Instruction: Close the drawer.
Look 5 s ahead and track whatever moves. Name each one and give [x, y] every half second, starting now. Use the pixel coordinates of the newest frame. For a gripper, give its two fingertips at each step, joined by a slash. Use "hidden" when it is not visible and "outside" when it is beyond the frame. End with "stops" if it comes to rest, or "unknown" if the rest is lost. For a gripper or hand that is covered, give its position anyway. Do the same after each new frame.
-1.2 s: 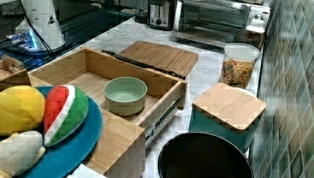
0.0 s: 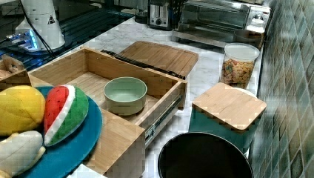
wooden drawer with black handle: [111, 90] [111, 90] [111, 90] [111, 90] [111, 90] [107, 93] [93, 103] [75, 116] [62, 125] [57, 129] [53, 132]
robot gripper: outside outside [170, 59]/[173, 60] [169, 63]/[173, 64] [168, 66]/[172, 67] [149, 69]/[154, 70] [134, 78]/[138, 79] [119, 88]/[124, 89] [107, 96]/[112, 97] [100, 100]/[104, 101] [95, 102]/[100, 103]

